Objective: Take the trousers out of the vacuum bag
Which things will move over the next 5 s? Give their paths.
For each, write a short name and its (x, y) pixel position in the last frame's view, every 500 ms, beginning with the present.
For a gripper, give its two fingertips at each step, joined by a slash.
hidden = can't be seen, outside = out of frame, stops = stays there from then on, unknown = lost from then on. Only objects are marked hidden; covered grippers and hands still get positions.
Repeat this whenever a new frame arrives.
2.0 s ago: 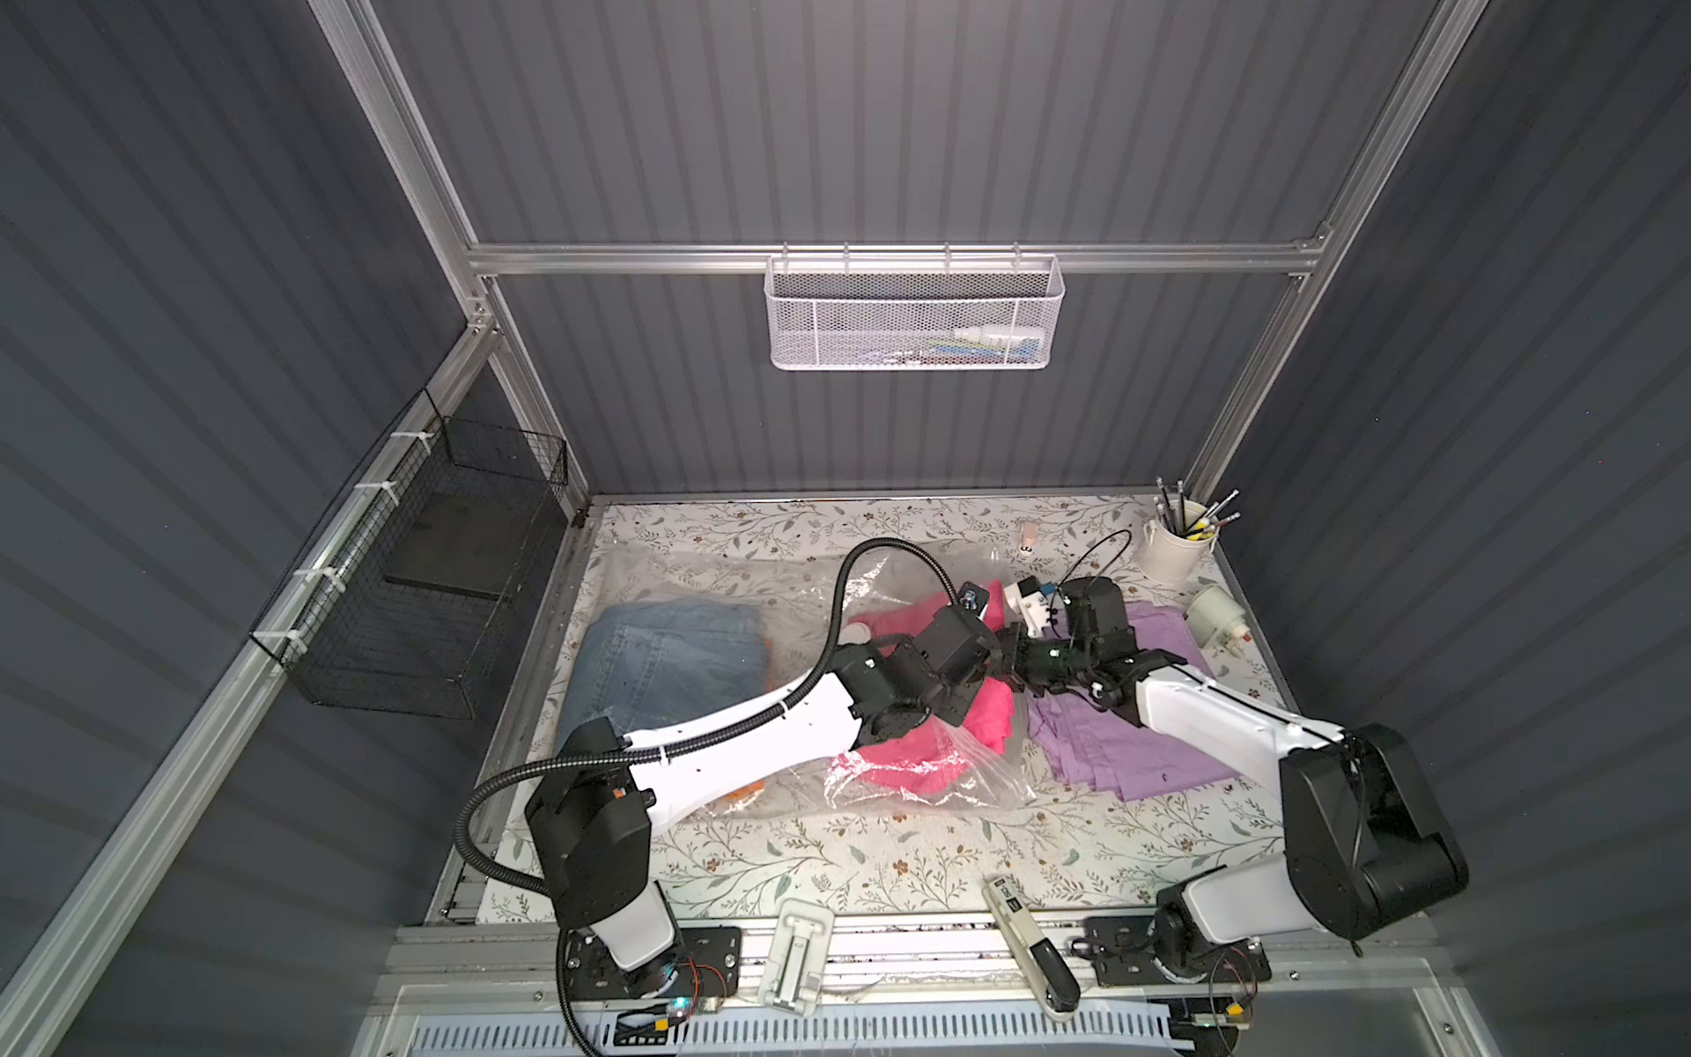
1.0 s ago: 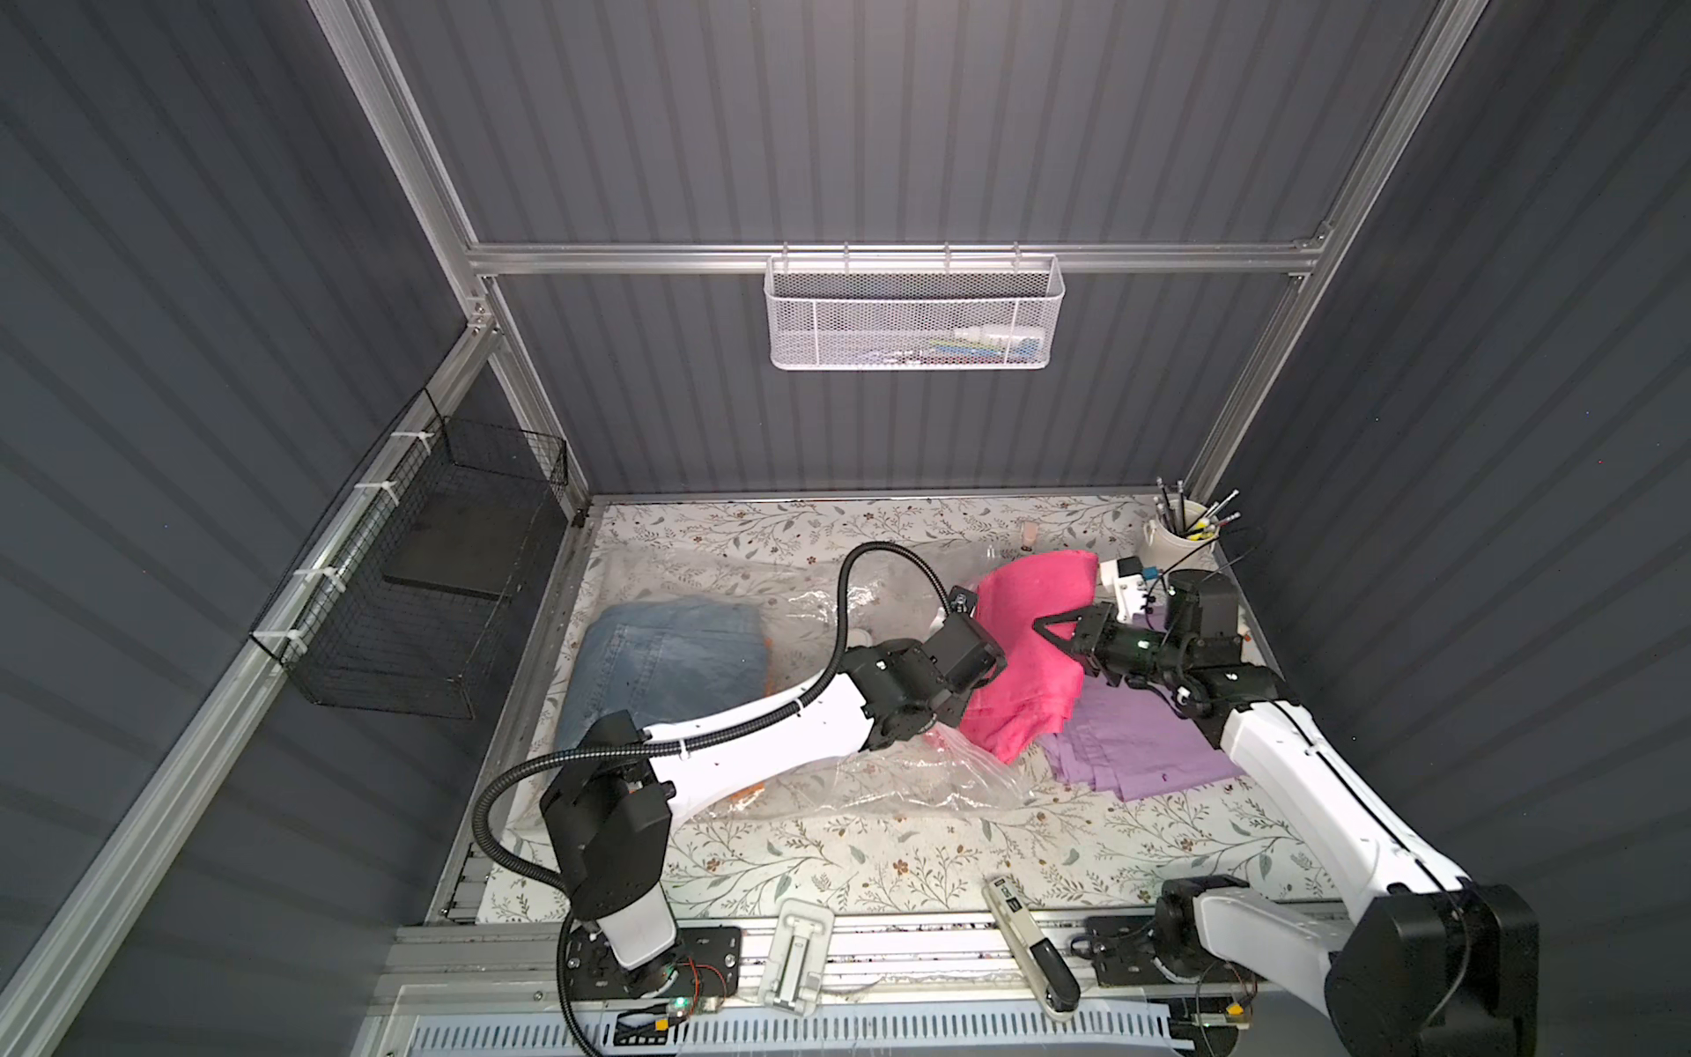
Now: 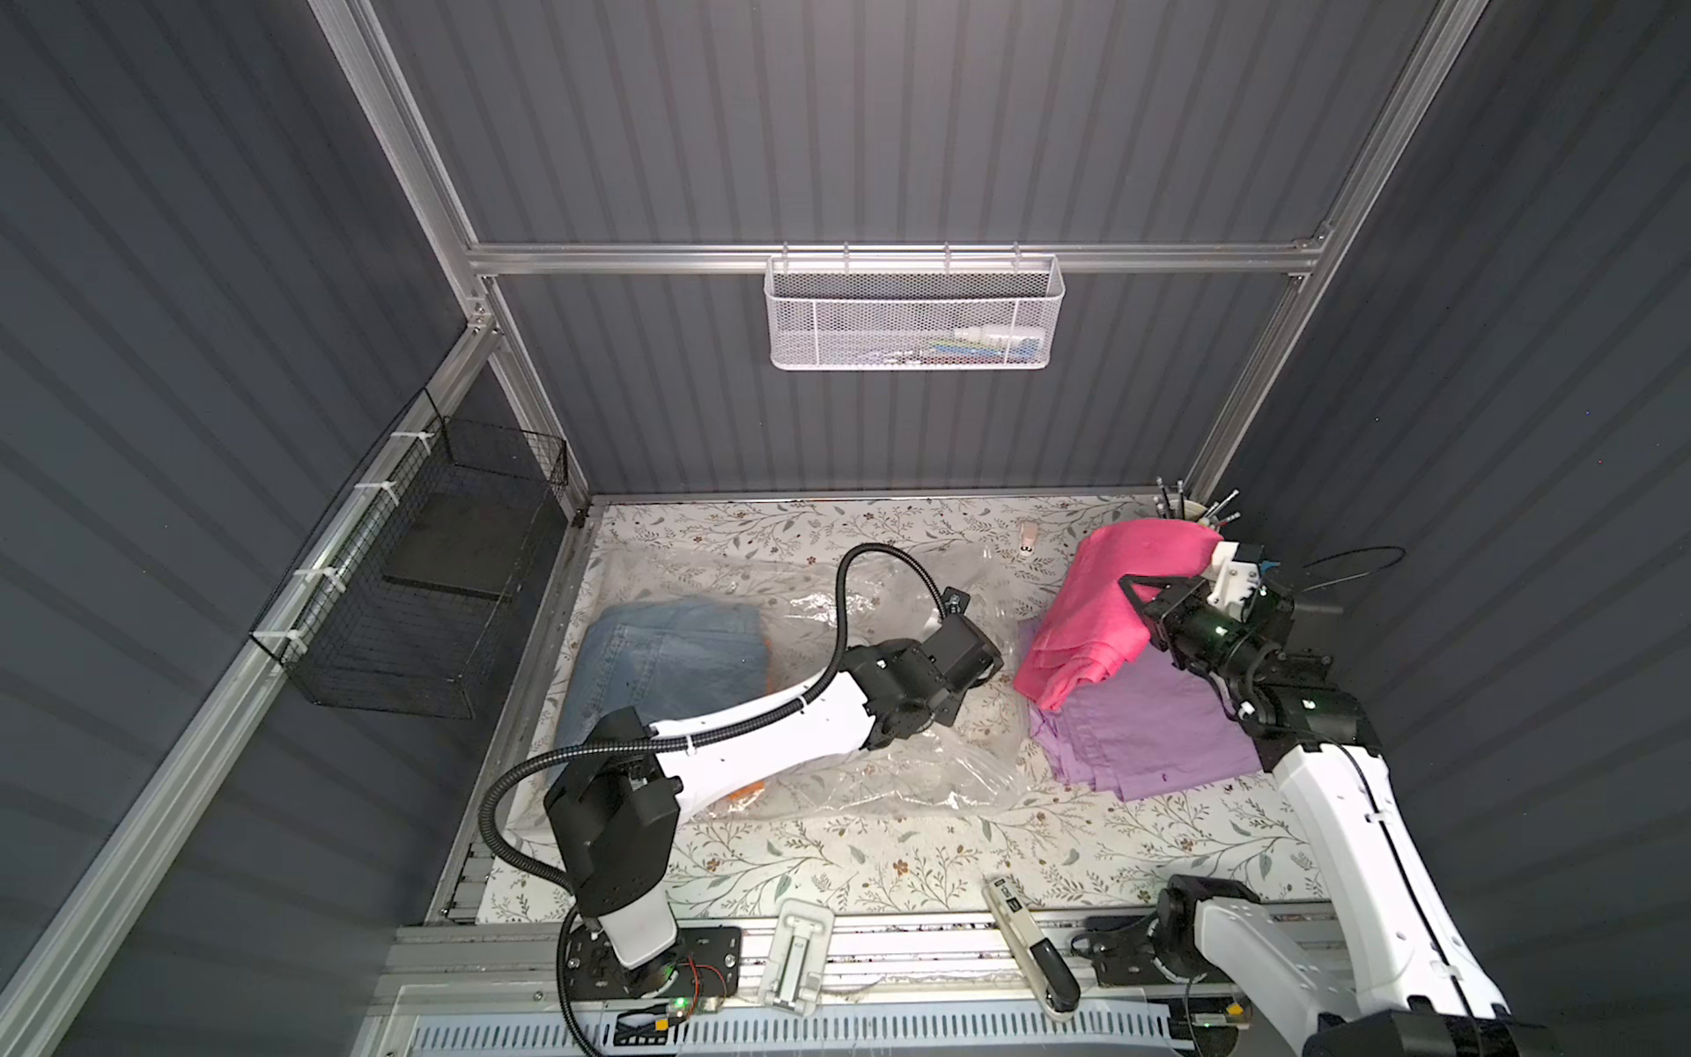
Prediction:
pink trousers: (1107, 608) (1132, 577) (1142, 567) (1144, 559) (1133, 589) (1131, 610) (1128, 634) (1130, 647) (1131, 662) (1131, 678) (1132, 689)
robot's right gripper: (1121, 581)/(1124, 587) (1147, 553)/(1149, 560) (1156, 539)/(1158, 546) (1145, 530)/(1146, 538) (1136, 565)/(1137, 572) (1144, 582)/(1145, 590) (1146, 610)/(1147, 618) (1152, 637)/(1153, 644) (1155, 673)/(1156, 681) (1159, 705)/(1159, 714) (1163, 717)/(1164, 742)

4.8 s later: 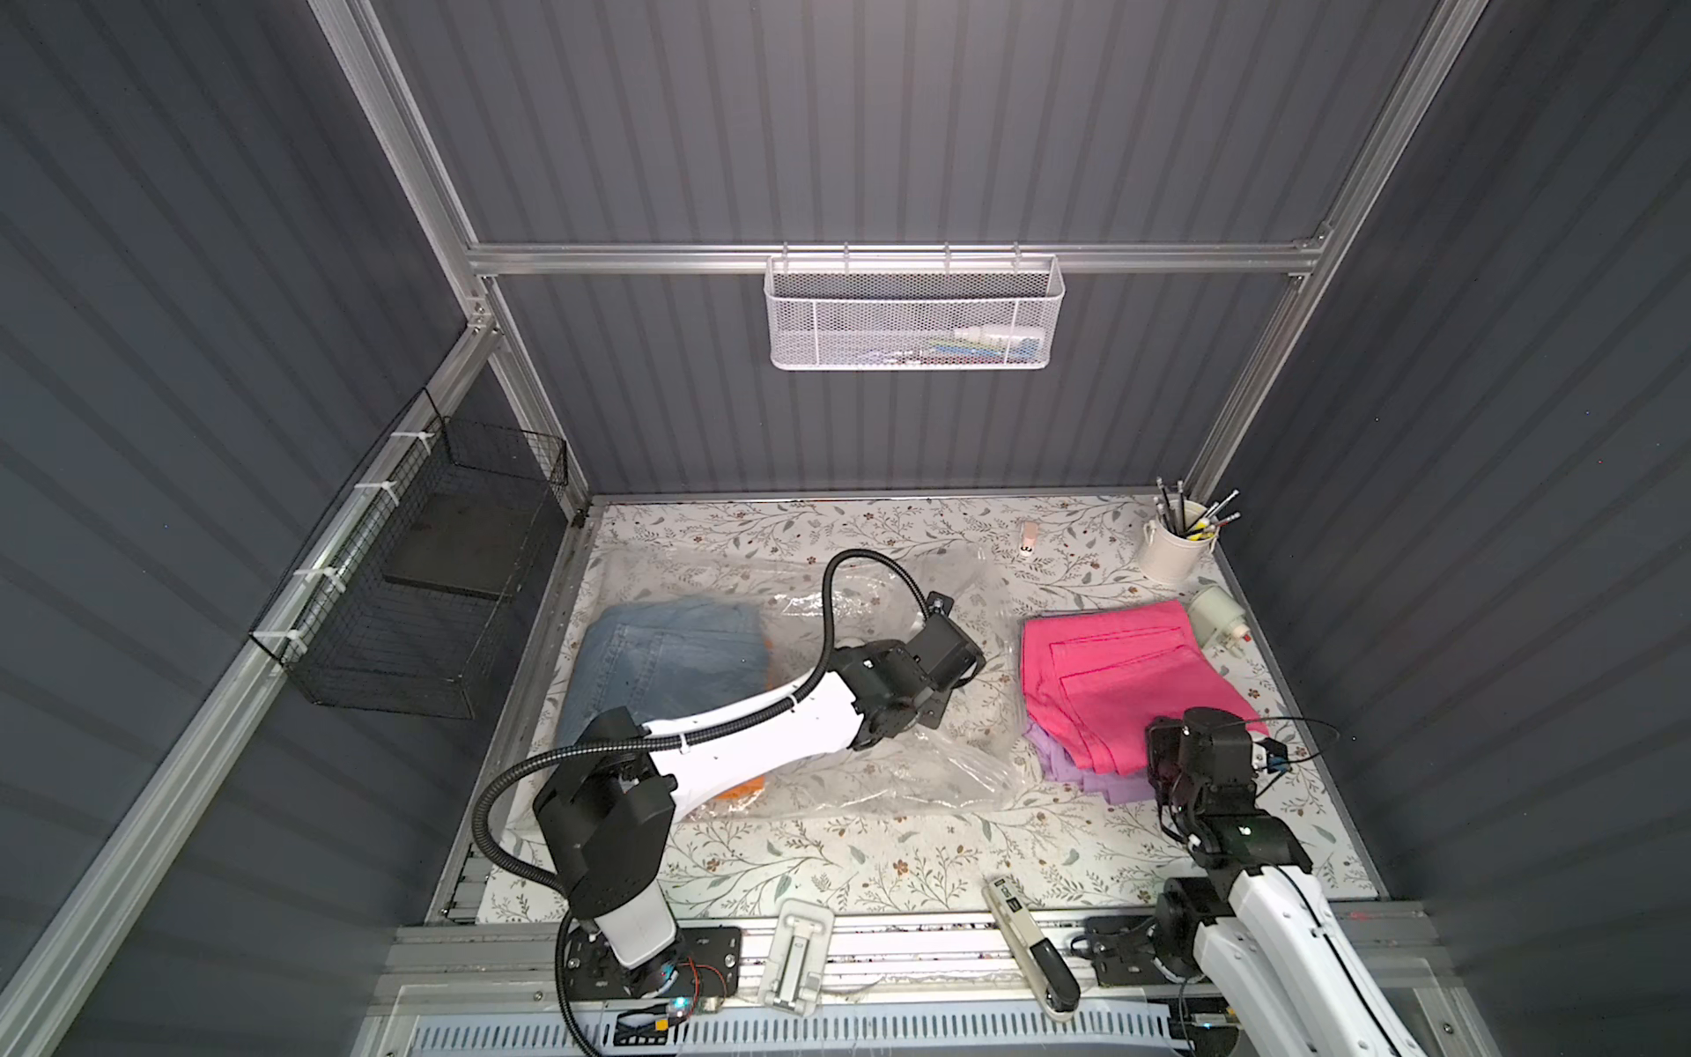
robot's right gripper: (1162, 716)/(1163, 734) (1165, 717)/(1169, 753) (1176, 716)/(1184, 767) (1166, 680)/(1178, 725) (1128, 708)/(1142, 744) (1101, 671)/(1119, 705) (1007, 706)/(1029, 731) (965, 692)/(968, 694) (978, 668)/(994, 679) (1004, 642)/(1022, 659) (923, 649)/(939, 665)

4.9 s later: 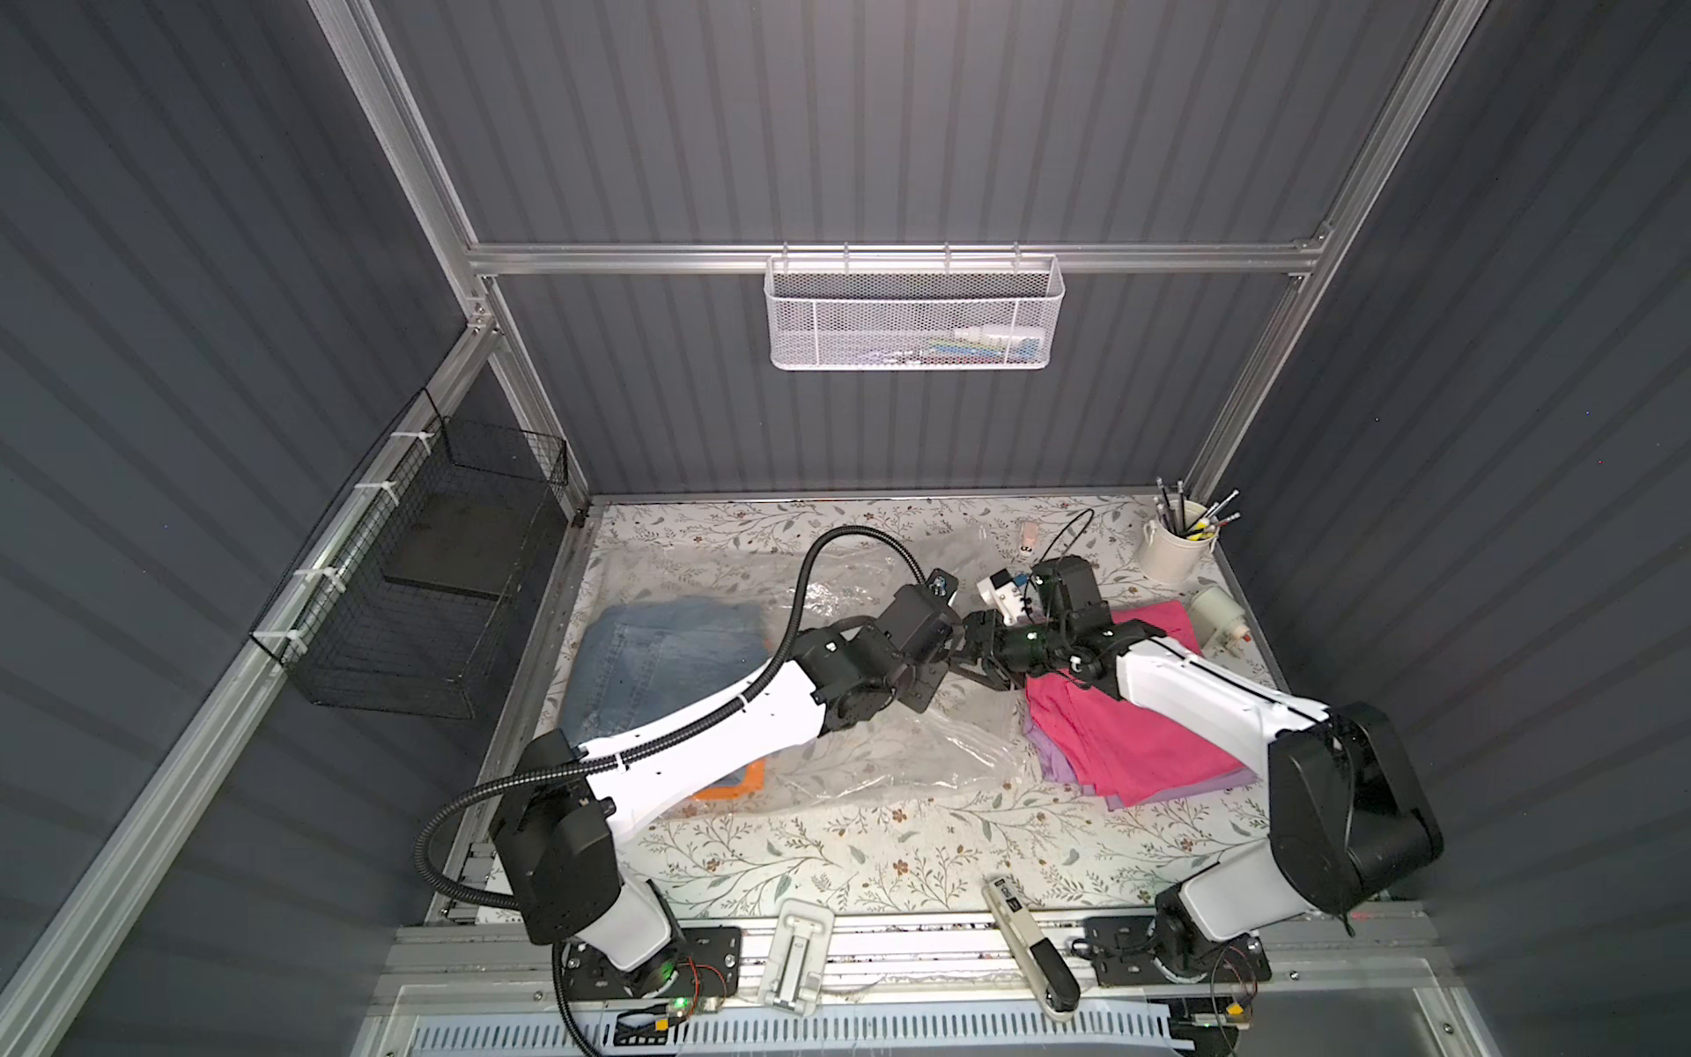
robot's left gripper: (918, 655)/(919, 655) (927, 630)/(928, 631) (929, 624)/(930, 624) stops
robot's right gripper: (933, 646)/(949, 662) (899, 659)/(914, 674) (869, 668)/(882, 684) (837, 667)/(849, 683) (808, 670)/(819, 687) (779, 679)/(790, 695) (762, 682)/(773, 697) (761, 692)/(774, 706) (756, 702)/(766, 712) (760, 704)/(761, 705) (787, 692)/(788, 693)

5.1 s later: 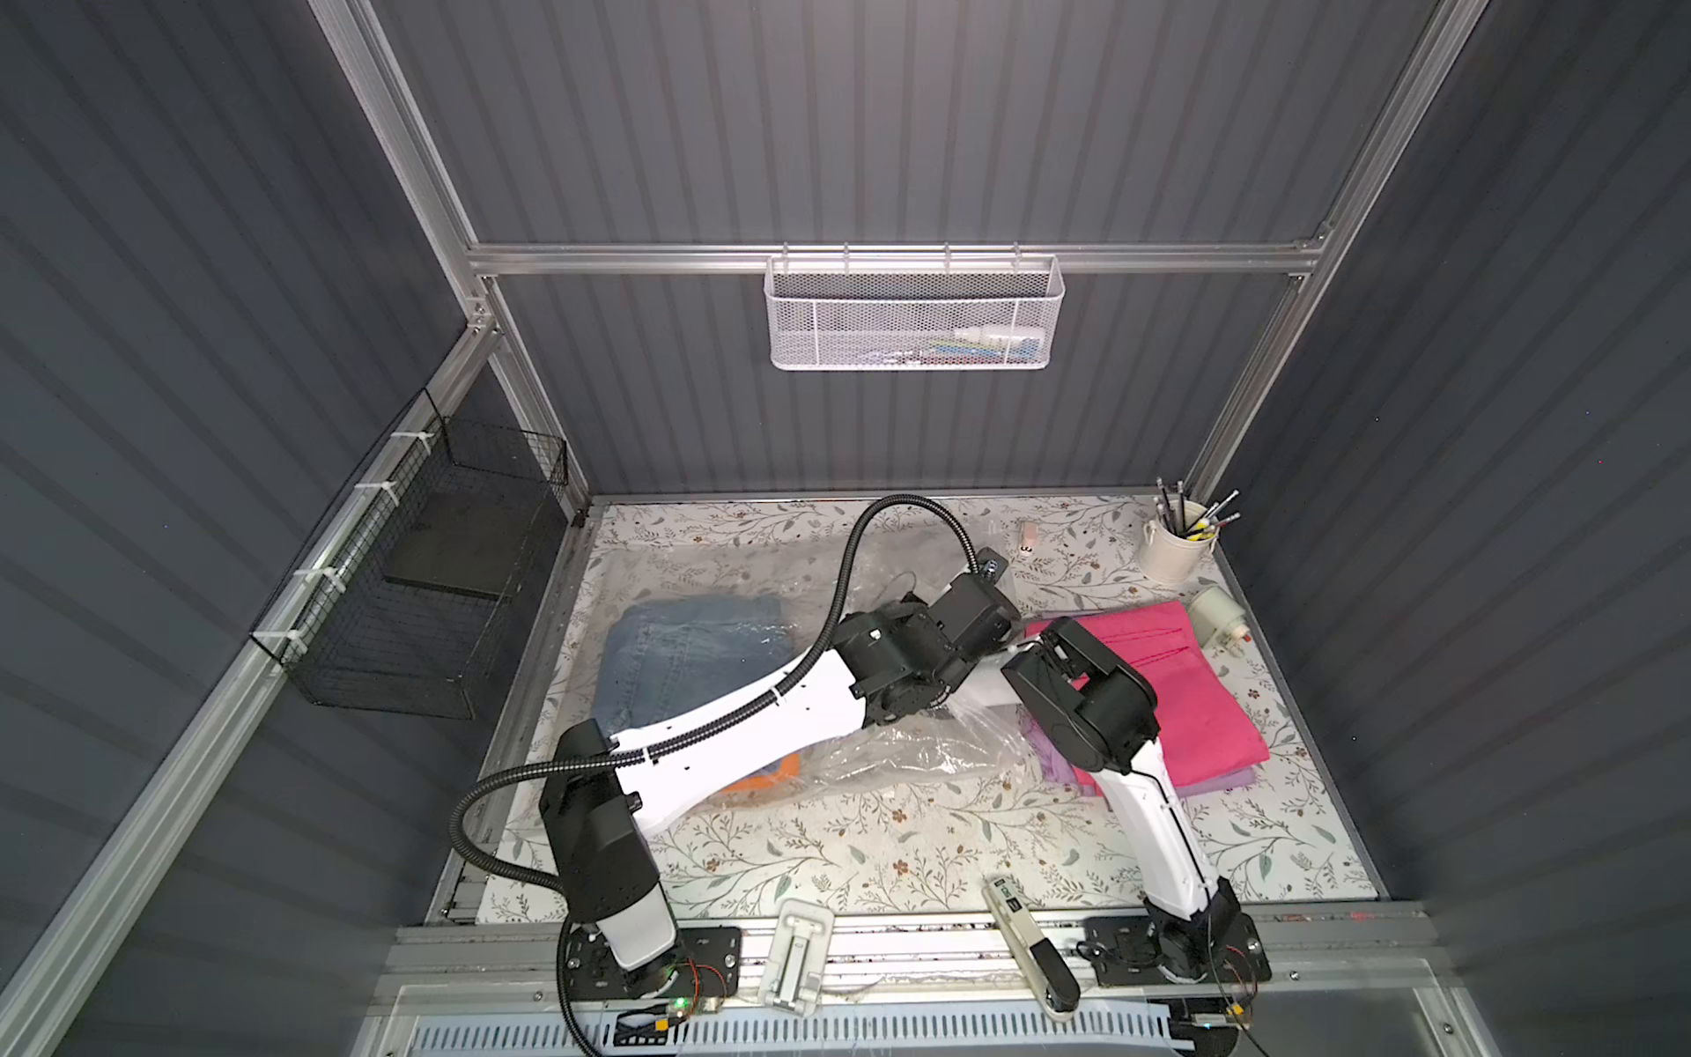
blue jeans: (695, 679) (727, 674) (756, 671) (789, 667) (826, 666) (847, 667) stops
orange trousers: (708, 711) (740, 706) (770, 701) (802, 697) (839, 694) (860, 693) stops
robot's right gripper: (791, 691)/(792, 692) (822, 680)/(822, 681) (852, 674)/(852, 675) (890, 668)/(891, 669) (918, 665)/(919, 665) (944, 664)/(945, 665) (946, 637)/(960, 652) (942, 651)/(959, 666) (931, 662)/(948, 678) stops

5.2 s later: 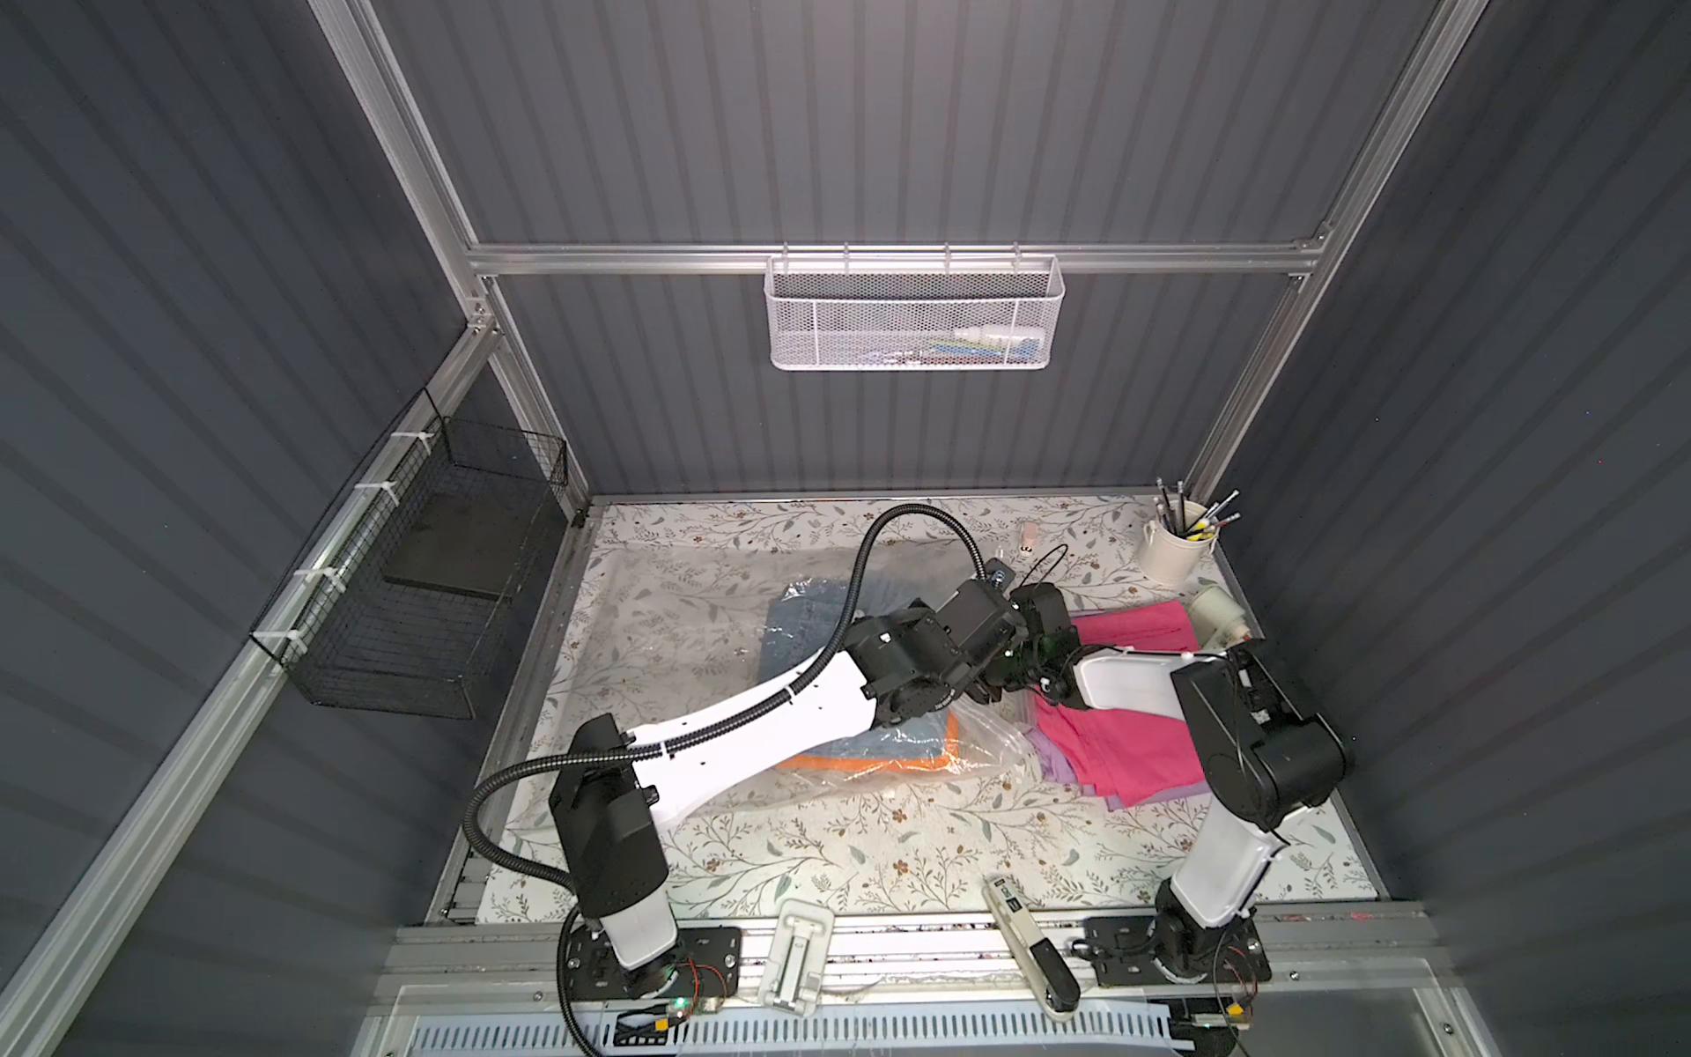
blue jeans: (853, 669) (853, 669) (851, 666) (848, 663) (847, 663) (846, 662) (852, 657) (873, 652) (894, 649) (923, 646) (956, 645)
robot's right gripper: (916, 658)/(933, 676) (911, 648)/(925, 668) (899, 659)/(912, 677) (895, 647)/(906, 666) (885, 663)/(896, 678) (887, 665)/(890, 670) (890, 650)/(893, 655) (901, 642)/(905, 647) (920, 635)/(923, 640) (946, 635)/(949, 640) (972, 626)/(975, 631)

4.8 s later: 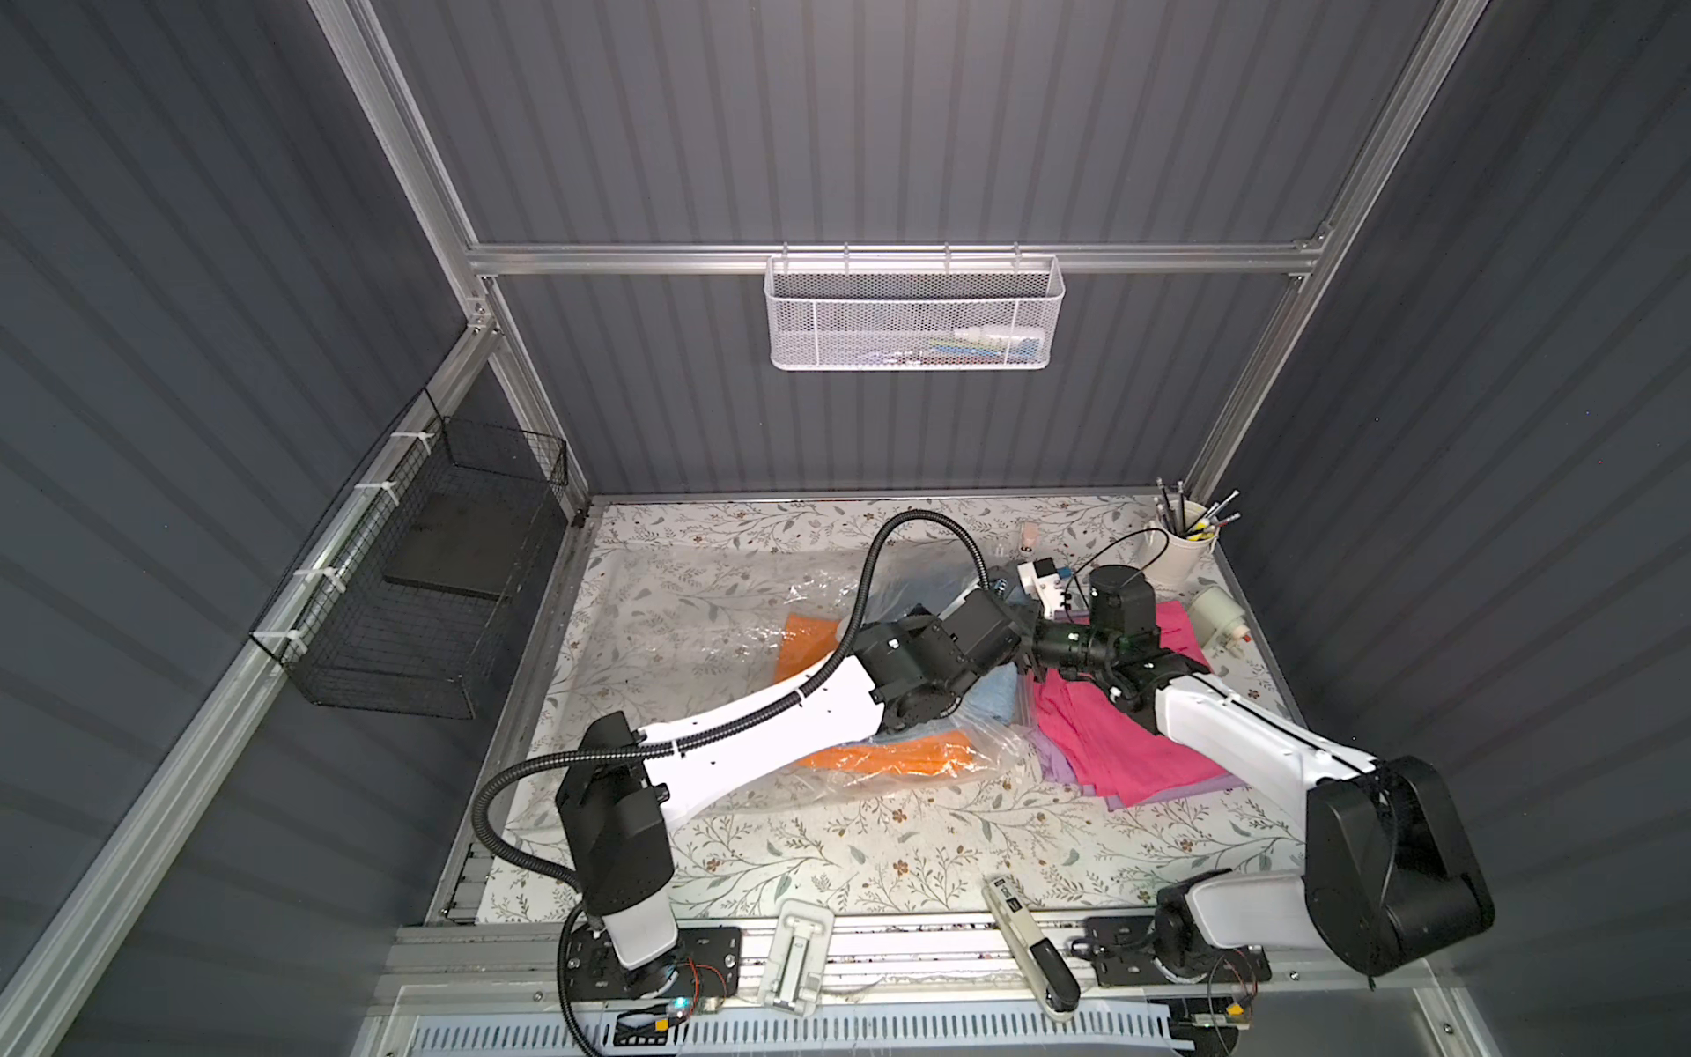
blue jeans: (941, 645) (985, 646) (1028, 649) (1066, 646) (1101, 635) (1129, 622) (1143, 613) (1144, 599) (1144, 593) (1140, 611) (1136, 629)
robot's right gripper: (964, 628)/(966, 633) (995, 621)/(997, 626) (1033, 617)/(1036, 622) (1073, 617)/(1076, 623) (1113, 603)/(1116, 608) (1153, 578)/(1159, 584) (1171, 573)/(1179, 579) (1174, 560)/(1181, 566) (1174, 550)/(1181, 556) (1164, 570)/(1171, 576) (1163, 601)/(1169, 607)

